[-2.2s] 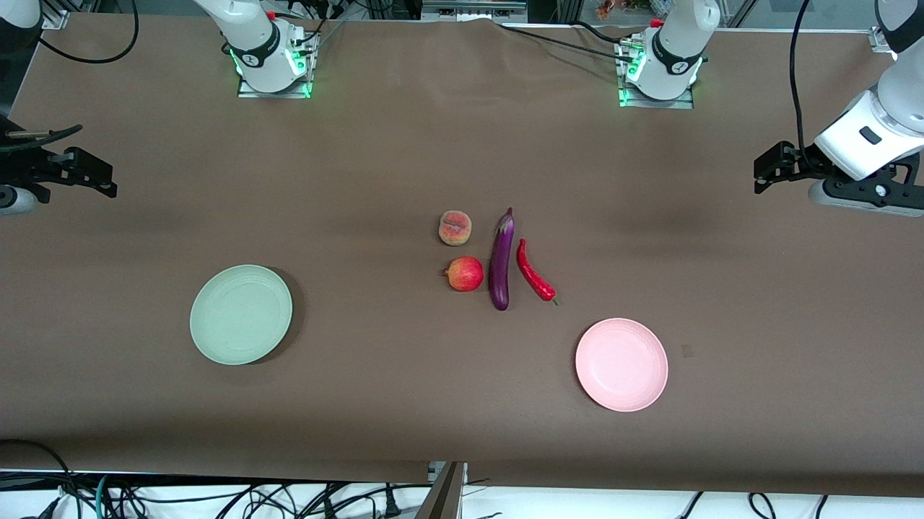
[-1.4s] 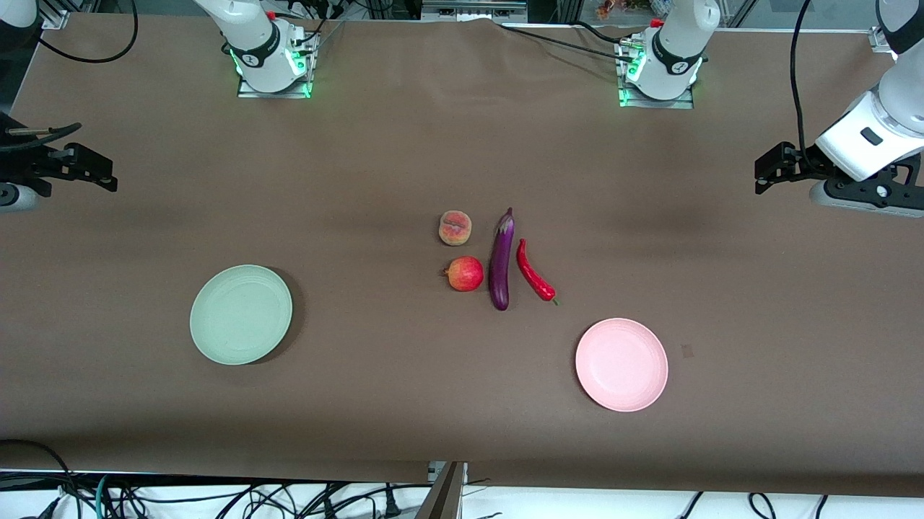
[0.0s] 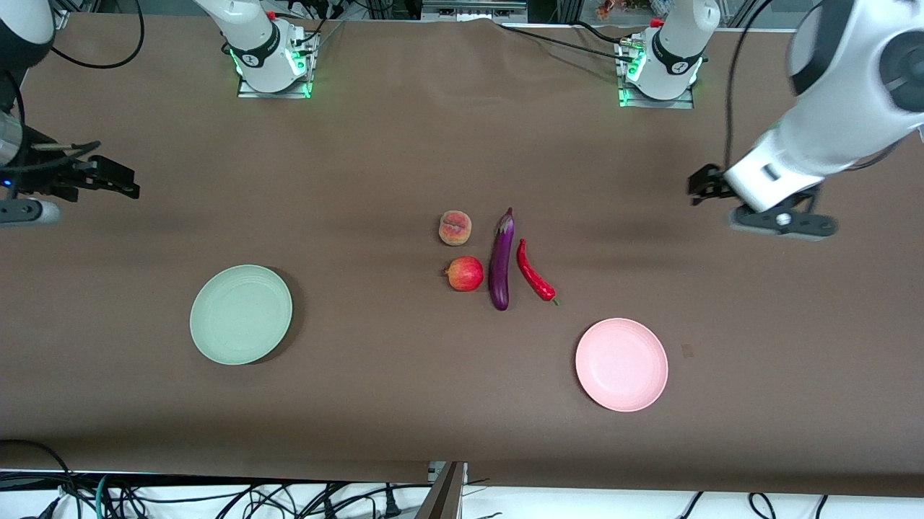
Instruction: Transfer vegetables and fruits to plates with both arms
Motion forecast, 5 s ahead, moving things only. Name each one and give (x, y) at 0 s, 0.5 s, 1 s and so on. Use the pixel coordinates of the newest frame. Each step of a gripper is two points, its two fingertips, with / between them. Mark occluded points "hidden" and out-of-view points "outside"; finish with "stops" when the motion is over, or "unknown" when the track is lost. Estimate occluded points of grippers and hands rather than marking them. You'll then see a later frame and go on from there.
peach: (455, 228) (455, 228) (455, 228) (455, 228) (455, 228) (455, 228) (455, 229) (457, 233) (457, 235) (383, 264) (285, 295)
red chili pepper: (534, 274) (534, 274) (534, 274) (535, 274) (544, 274) (562, 274) hidden hidden (617, 367) stops
robot's left gripper: (696, 200)/(750, 208) (618, 236)/(662, 239) (549, 280)/(586, 268) (527, 295)/(555, 279) (534, 289)/(544, 284) (579, 296)/(590, 292) (611, 344)/(625, 346) (608, 372)/(620, 376) (601, 371)/(629, 379) (596, 353)/(636, 361) (596, 280)/(635, 287)
robot's right gripper: (79, 197)/(135, 194) (111, 209)/(164, 205) (186, 236)/(232, 229) (265, 253)/(307, 249) (356, 244)/(397, 242) (412, 238)/(451, 238) (433, 238)/(470, 237) (440, 232)/(476, 230) (443, 233)/(472, 232) (383, 255)/(415, 254) (246, 304)/(278, 297)

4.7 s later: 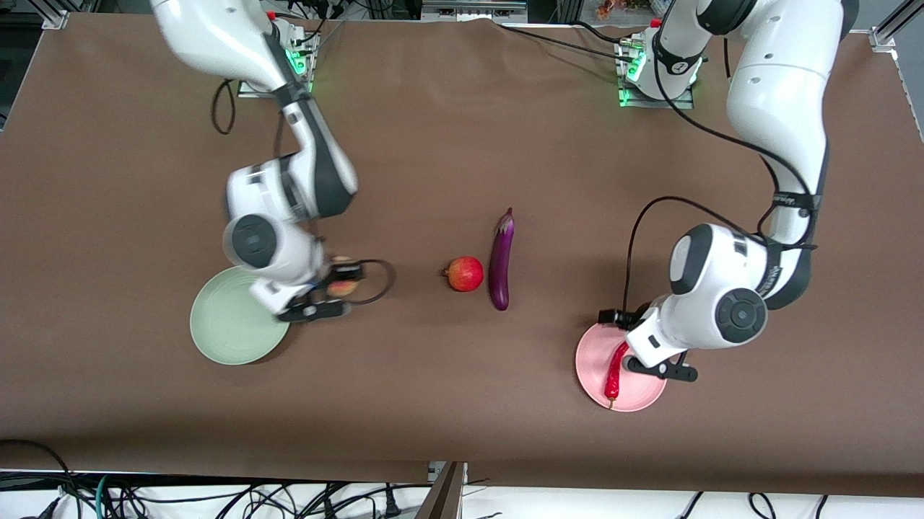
peach: (341, 280) (243, 307) (221, 315) (216, 318) (208, 319) (204, 319) (204, 319) (204, 319) (204, 319) (204, 319) hidden
red pomegranate: (465, 274) (465, 274) (465, 274) (465, 274) (465, 274) (465, 274) (465, 274) (465, 274) (465, 275) (443, 290) (351, 311)
purple eggplant: (501, 261) (501, 261) (501, 261) (501, 261) (509, 262) (560, 283) (607, 324) (617, 353) (614, 349) stops
robot's left gripper: (604, 322)/(645, 329) (565, 254)/(604, 265) (505, 233)/(541, 248) (488, 227)/(521, 239) (502, 234)/(516, 239) (546, 236)/(560, 237) (614, 285)/(630, 288) (626, 319)/(639, 328) (617, 316)/(641, 333) (639, 314)/(678, 338) (717, 262)/(770, 283)
robot's right gripper: (321, 281)/(354, 278) (213, 313)/(244, 305) (204, 323)/(235, 315) (195, 326)/(235, 315) (252, 316)/(292, 312) (358, 289)/(398, 292) (434, 273)/(472, 278) (444, 272)/(481, 275) (449, 276)/(480, 277) (439, 286)/(470, 286) (324, 317)/(358, 314)

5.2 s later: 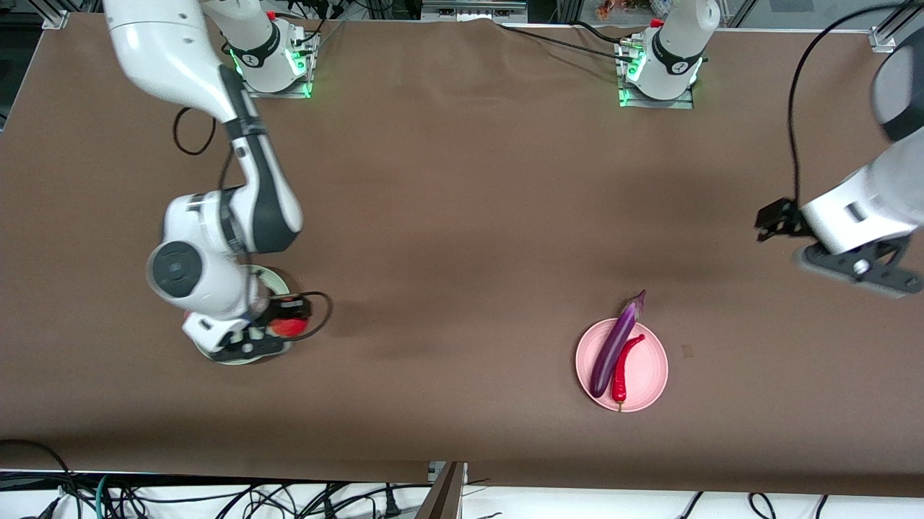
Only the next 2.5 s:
red pomegranate: (289, 320) (244, 316) (245, 318) (243, 323) (246, 330) (244, 332)
robot's left gripper: (763, 236)/(823, 253) (762, 208)/(822, 208) (763, 191)/(822, 190) stops
robot's right gripper: (265, 323)/(299, 317) (221, 321)/(254, 315) (219, 324)/(258, 317) (172, 306)/(219, 298) (114, 249)/(167, 240) (65, 202)/(125, 192)

